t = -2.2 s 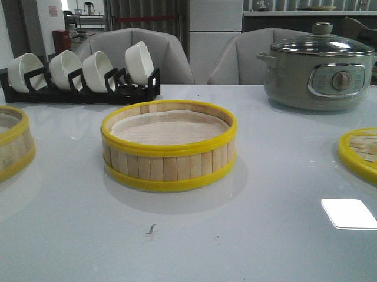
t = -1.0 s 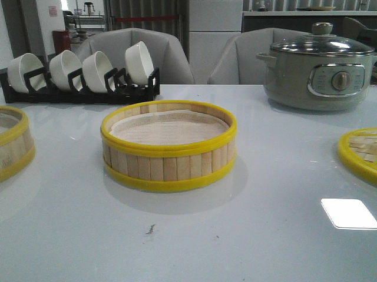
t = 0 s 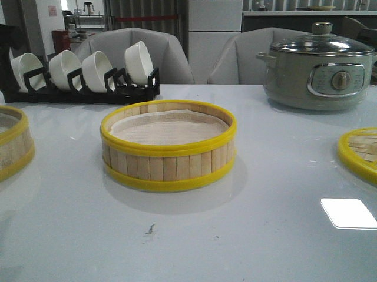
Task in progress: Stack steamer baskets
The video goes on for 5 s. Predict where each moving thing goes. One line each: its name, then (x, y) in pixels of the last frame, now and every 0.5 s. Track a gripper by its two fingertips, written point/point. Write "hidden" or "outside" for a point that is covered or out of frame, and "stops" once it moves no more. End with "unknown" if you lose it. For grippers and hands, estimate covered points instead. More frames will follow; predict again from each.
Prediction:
bamboo steamer basket with yellow rims: (13, 143) (13, 143) (13, 143) (34, 95) (102, 84) (153, 101) (160, 110) (162, 109) (165, 110) (168, 111) (168, 111)
left gripper: (0, 91)/(15, 90) (0, 138)/(27, 139) (12, 148)/(21, 151) (69, 85)/(78, 87) (155, 68)/(165, 71) (211, 91)/(220, 94) (220, 102)/(230, 105) (224, 103)/(234, 106) (227, 107)/(237, 109) (230, 111)/(240, 113) (224, 112)/(251, 115)

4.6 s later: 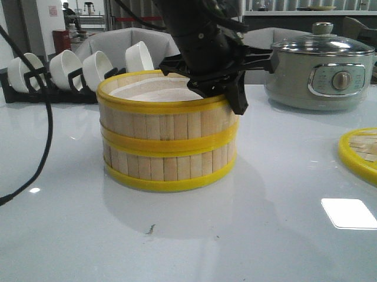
left gripper: (230, 111)/(240, 113) (222, 112)/(254, 115) (218, 66)/(247, 69) outside outside outside outside outside outside outside outside

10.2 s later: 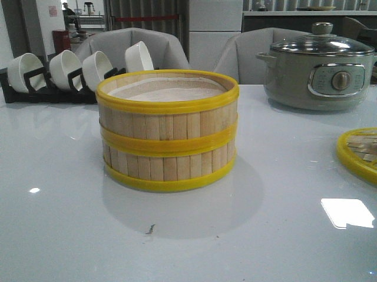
woven steamer lid with yellow rim: (361, 155) (356, 143) (310, 55) (260, 62) (209, 71) (167, 80) (168, 85) stops
right gripper: outside outside (303, 29)/(320, 28) (253, 38)/(270, 36) (203, 47)/(220, 45) (161, 55)/(177, 54) (159, 59)/(180, 57) (165, 32)/(190, 30) outside outside outside

